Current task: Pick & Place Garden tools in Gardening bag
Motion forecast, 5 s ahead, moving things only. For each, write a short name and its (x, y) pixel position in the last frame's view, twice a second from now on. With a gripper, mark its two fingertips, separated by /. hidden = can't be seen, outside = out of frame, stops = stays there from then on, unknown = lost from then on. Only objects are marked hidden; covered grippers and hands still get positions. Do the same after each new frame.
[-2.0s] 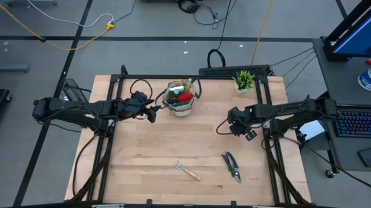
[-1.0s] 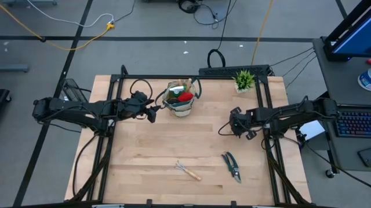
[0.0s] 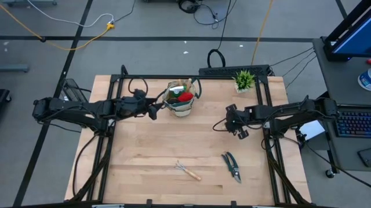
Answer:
wooden-handled hand rake: hidden hidden hidden hidden hidden hidden (205, 129) (206, 125) (209, 124) (203, 117) (191, 104)
robot's left gripper: (158, 99)/(164, 103) (160, 102)/(165, 107) (160, 102)/(165, 107) (160, 103)/(165, 108) (161, 104)/(165, 108) (163, 107)/(167, 111) (166, 107)/(168, 113) (167, 102)/(168, 110) (175, 104)/(177, 112) (176, 104)/(177, 111) (176, 98)/(178, 107)
robot's right gripper: (229, 123)/(229, 123) (234, 126)/(232, 122) (235, 126)/(233, 121) (234, 124)/(233, 122) (224, 126)/(224, 124) (213, 132)/(212, 130) (202, 132)/(201, 131) (205, 125)/(203, 124) (210, 124)/(207, 123) (203, 120)/(202, 119) (188, 102)/(188, 101)

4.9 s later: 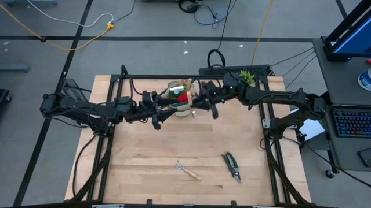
wooden-handled hand rake: (191, 105) (188, 101) (188, 101) (188, 101) (185, 100) (181, 98) (176, 96) (172, 87) (169, 79) stops
robot's left gripper: (176, 100)/(178, 108) (179, 91)/(183, 99) (187, 89)/(191, 97) (188, 86)/(191, 94) (190, 89)/(191, 92) (190, 91)/(191, 92) (180, 86)/(181, 88) (168, 69)/(170, 70) (170, 65)/(171, 66) stops
robot's right gripper: (190, 107)/(189, 105) (186, 100)/(186, 98) (186, 101)/(186, 99) (186, 102)/(186, 100) (186, 102)/(186, 100) (186, 103)/(186, 100) (187, 99)/(188, 93) (189, 90)/(191, 85) (195, 90)/(197, 85) (209, 83)/(210, 79) (219, 83)/(219, 83)

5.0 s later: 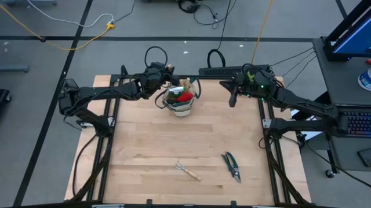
wooden-handled hand rake: (171, 79) (173, 77) (172, 78) (174, 80) (176, 83) hidden hidden hidden hidden hidden (177, 86)
robot's left gripper: (172, 66)/(173, 67) (175, 63)/(177, 64) (174, 66)/(176, 67) (174, 69)/(176, 70) (179, 72)/(181, 73) (179, 75)/(181, 76) (178, 76)/(180, 76) (180, 79)/(183, 80) (179, 77)/(185, 81) (176, 68)/(181, 71) (178, 66)/(180, 67)

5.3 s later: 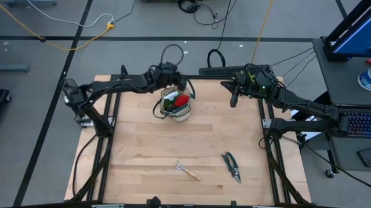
wooden-handled hand rake: (177, 87) (177, 87) (177, 87) (177, 89) (176, 92) (174, 93) stops
canvas gardening bag: (176, 103) (176, 103) (176, 103) (176, 105) (177, 108) stops
robot's left gripper: (180, 72)/(183, 74) (182, 69)/(184, 70) (178, 68)/(180, 70) (176, 73)/(179, 74) (175, 77)/(178, 78) (175, 71)/(178, 72) (174, 101)/(176, 103) (182, 135)/(184, 137) (194, 154)/(196, 158) (200, 173)/(200, 177) (198, 180)/(197, 184)
robot's right gripper: (221, 83)/(221, 83) (221, 83)/(221, 83) (221, 83)/(221, 83) (221, 83)/(221, 83) (221, 83)/(221, 83) (221, 83)/(221, 83) (220, 84)/(220, 84) (228, 92)/(228, 92) (236, 96)/(236, 96) (240, 104)/(240, 104) (240, 105)/(240, 105)

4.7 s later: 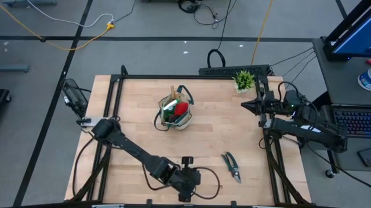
robot's left gripper: (199, 178)/(199, 181) (198, 180)/(197, 184) (200, 174)/(198, 183) (203, 171)/(201, 180) (201, 172)/(199, 181) (201, 174)/(198, 182) (199, 178)/(198, 180) (200, 171)/(200, 173) (207, 137)/(207, 139) (202, 96)/(203, 99) (200, 82)/(202, 84)

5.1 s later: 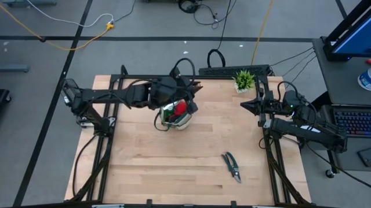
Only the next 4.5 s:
three-pronged hand cultivator: (192, 90) (185, 88) (175, 85) (177, 83) (177, 89) (177, 91) (178, 90) stops
robot's left gripper: (201, 82)/(202, 85) (192, 80)/(193, 82) (177, 74)/(178, 75) (181, 73)/(182, 74) (181, 80)/(180, 82) (179, 85)/(179, 87) (184, 84)/(183, 86) (184, 84)/(184, 86) (185, 87)/(184, 89) (185, 87)/(184, 89)

